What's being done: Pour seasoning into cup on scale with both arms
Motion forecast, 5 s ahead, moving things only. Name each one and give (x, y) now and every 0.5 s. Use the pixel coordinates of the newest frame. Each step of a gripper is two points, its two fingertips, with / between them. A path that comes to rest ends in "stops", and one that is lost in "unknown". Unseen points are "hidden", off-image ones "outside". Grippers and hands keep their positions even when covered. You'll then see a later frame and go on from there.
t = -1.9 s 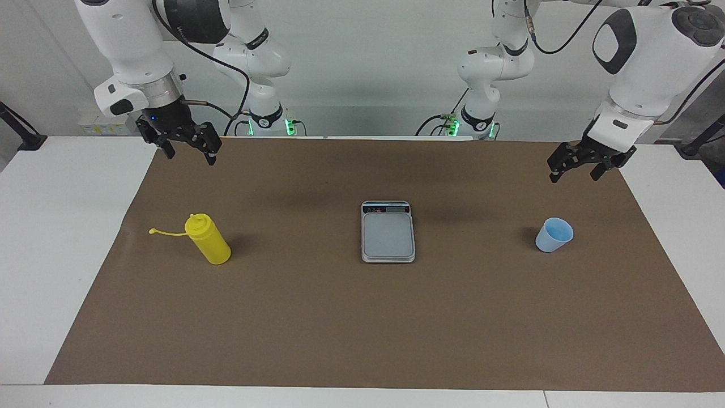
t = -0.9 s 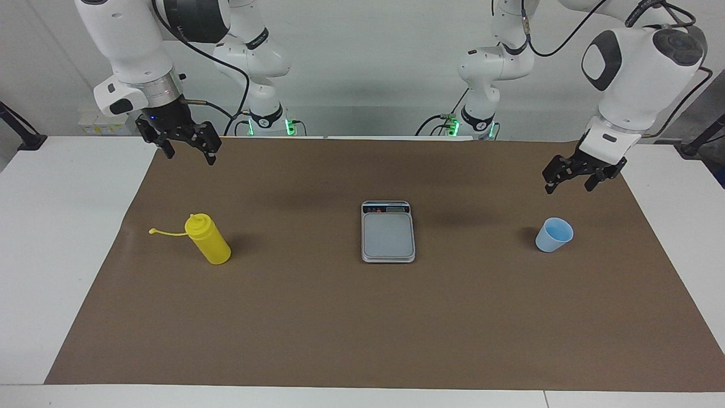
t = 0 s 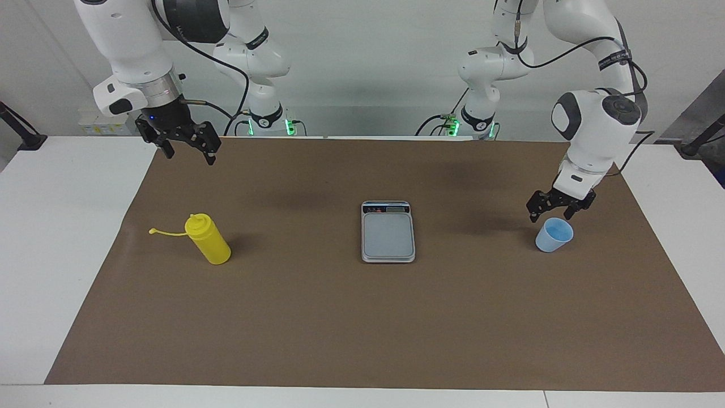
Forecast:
light blue cup: (554, 235) (554, 235) (554, 235) (554, 235) (554, 235) (554, 235) (554, 235) (554, 235) (555, 237) (557, 236) (536, 233)
robot's left gripper: (534, 222)/(566, 219) (528, 227)/(559, 224) (524, 234)/(554, 231) (523, 237)/(552, 234) (526, 238)/(549, 236) (532, 240)/(548, 239) (535, 239)/(546, 239) (540, 239)/(547, 238) (543, 239)/(545, 239) (546, 238)/(547, 238) (527, 238)/(529, 238)

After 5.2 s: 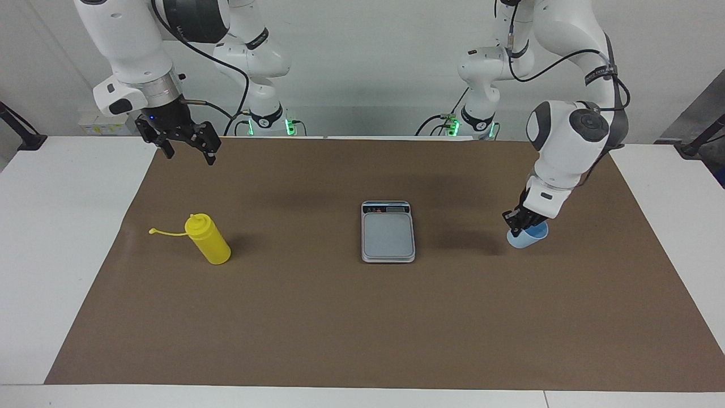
light blue cup: (528, 232) (491, 222) (456, 214) (435, 219) (416, 223) (404, 223) (404, 228) stops
robot's left gripper: (516, 235)/(518, 235) (479, 226)/(481, 226) (442, 219)/(444, 218) (426, 223)/(427, 222) (403, 229)/(404, 229) (390, 228)/(391, 228) (391, 234)/(392, 233) (393, 237)/(394, 236) (388, 240)/(400, 234) (389, 240)/(405, 232) (399, 231)/(415, 222)
robot's right gripper: (172, 155)/(210, 161) (172, 155)/(210, 161) (171, 155)/(209, 161) (169, 155)/(207, 162) (167, 155)/(206, 162) (167, 155)/(205, 162) (167, 155)/(204, 162) (165, 155)/(203, 162) (165, 155)/(202, 162) (150, 162)/(190, 165) (136, 181)/(175, 171)

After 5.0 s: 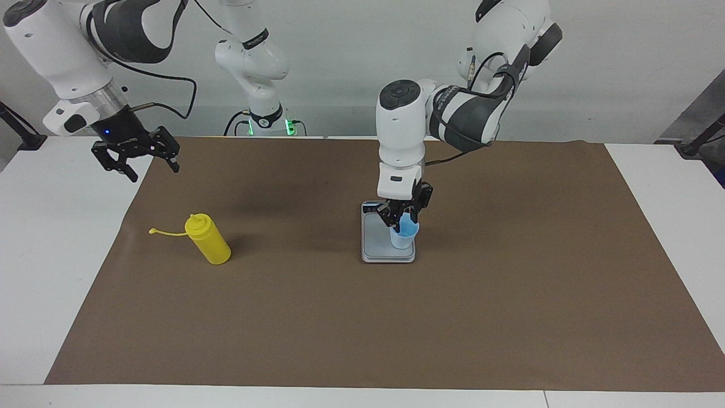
yellow squeeze bottle: (207, 239) (207, 239) (207, 239) (207, 239) (207, 239) (207, 239) (207, 239) (206, 239) (213, 240) (236, 240) (271, 237)
robot's left gripper: (399, 231)/(415, 222) (442, 219)/(462, 210) (520, 203)/(543, 196) (583, 179)/(610, 177) (567, 181)/(593, 180) (558, 178)/(584, 177) (549, 178)/(577, 178) (547, 178)/(577, 178) (547, 178)/(583, 177) (552, 178)/(589, 176) (552, 179)/(590, 177)
robot's right gripper: (136, 180)/(175, 171) (142, 199)/(176, 180) (152, 218)/(180, 194) (169, 231)/(195, 206) (187, 246)/(210, 221) (202, 253)/(224, 227) (200, 256)/(224, 230) (206, 254)/(222, 236) (213, 255)/(226, 241) (236, 253)/(249, 238) (271, 251)/(282, 237)

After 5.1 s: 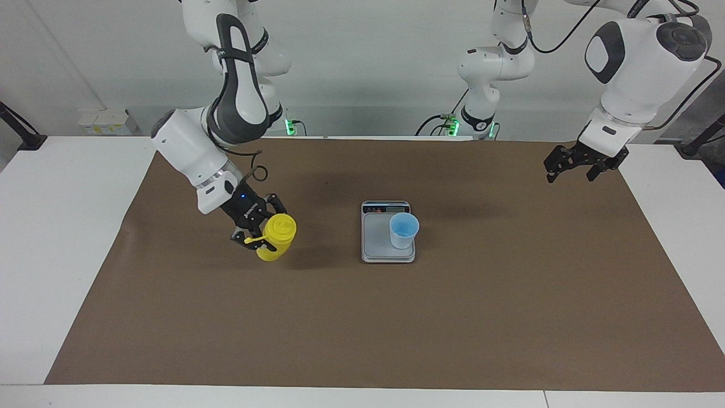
yellow squeeze bottle: (276, 237) (313, 232) (335, 229) (340, 230) (341, 235) (346, 238) (349, 237) (350, 237) (351, 239) (357, 240) (362, 238)
robot's right gripper: (275, 250)/(286, 237) (311, 244)/(321, 231) (334, 242)/(341, 230) (335, 244)/(339, 233) (338, 246)/(339, 236) (346, 249)/(344, 240) (349, 248)/(345, 241) (352, 247)/(348, 241) (353, 248)/(349, 244) (360, 248)/(355, 246) (366, 246)/(359, 244)

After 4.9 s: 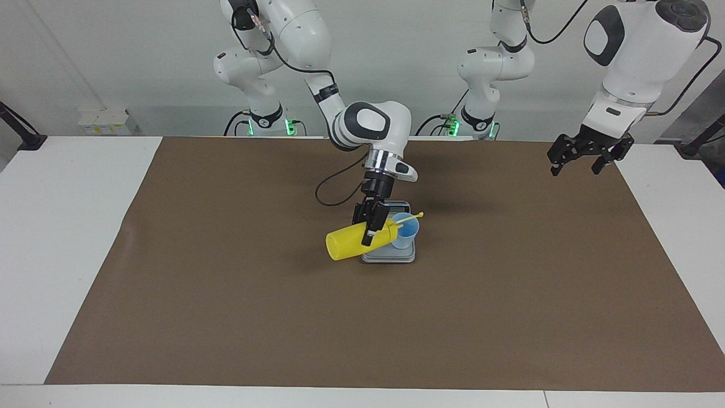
yellow squeeze bottle: (362, 238) (362, 238) (359, 239) (347, 234) (334, 220) (301, 221) (279, 223) (244, 230) (234, 235) (228, 233) (225, 234)
robot's right gripper: (366, 246)/(359, 244) (367, 246)/(359, 244) (363, 247)/(357, 245) (346, 244)/(347, 240) (330, 229)/(337, 224) (296, 232)/(307, 225) (274, 236)/(287, 227) (239, 243)/(252, 231) (235, 248)/(248, 236) (228, 245)/(240, 233) (217, 247)/(243, 225)

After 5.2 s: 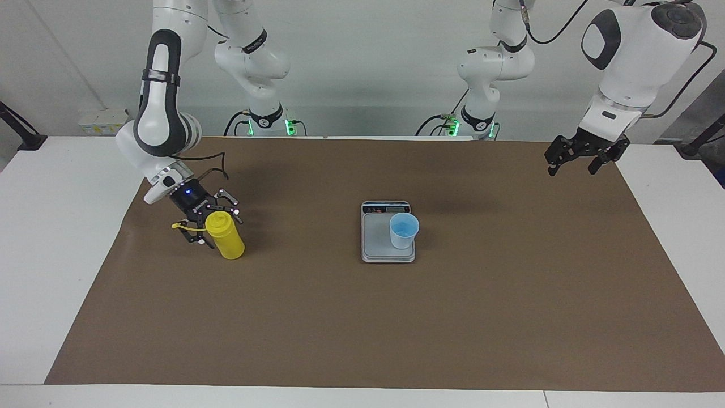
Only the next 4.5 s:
robot's right gripper: (215, 247)/(241, 225) (200, 241)/(225, 220) (176, 236)/(201, 215) (157, 229)/(184, 206) (158, 210)/(190, 188) (185, 186)/(219, 171) (189, 169)/(228, 165) (176, 165)/(218, 166) (173, 156)/(214, 160) (162, 155)/(201, 161)

